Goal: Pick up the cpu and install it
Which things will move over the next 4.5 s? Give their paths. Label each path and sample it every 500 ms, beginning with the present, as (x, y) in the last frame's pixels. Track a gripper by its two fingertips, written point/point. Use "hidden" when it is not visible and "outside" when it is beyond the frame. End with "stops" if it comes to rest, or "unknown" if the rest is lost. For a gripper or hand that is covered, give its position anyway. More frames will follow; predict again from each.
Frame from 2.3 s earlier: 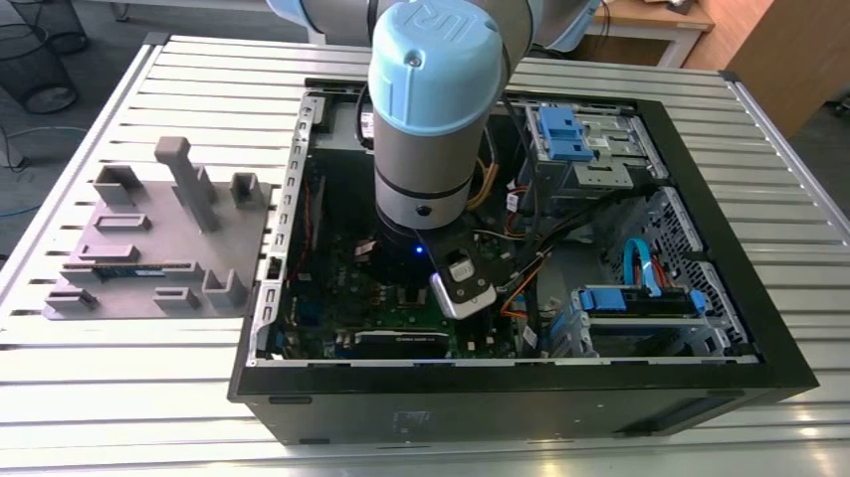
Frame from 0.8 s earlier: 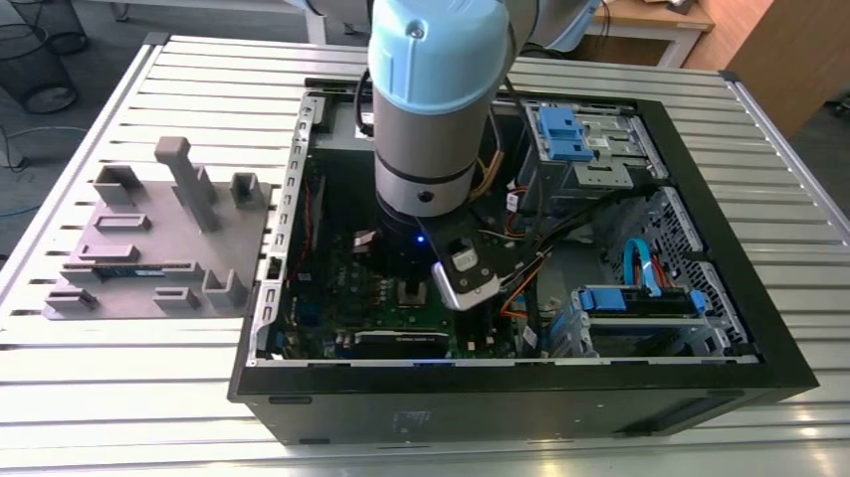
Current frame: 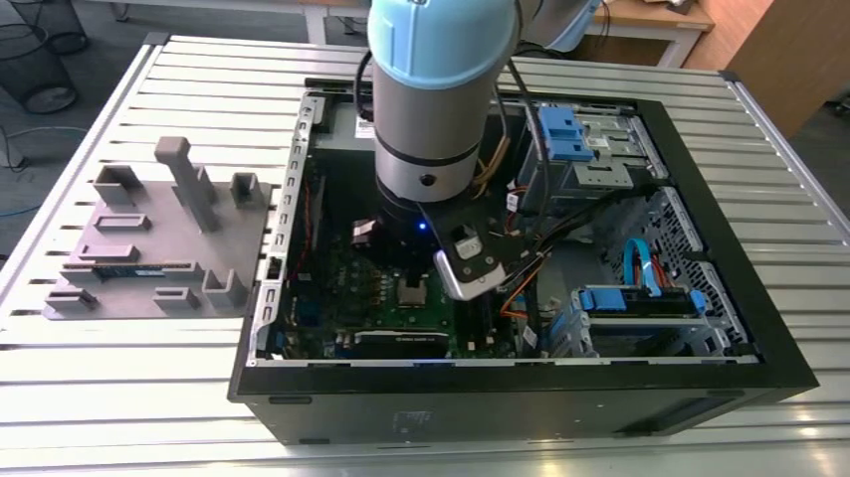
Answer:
gripper: (420, 284)/(419, 284) (420, 280)/(420, 280) (420, 277)/(420, 277) (421, 276)/(420, 276) (421, 273)/(420, 273) (421, 273)/(420, 273) (425, 273)/(424, 273) (433, 272)/(432, 272) (442, 272)/(441, 272) (443, 272)/(442, 272)

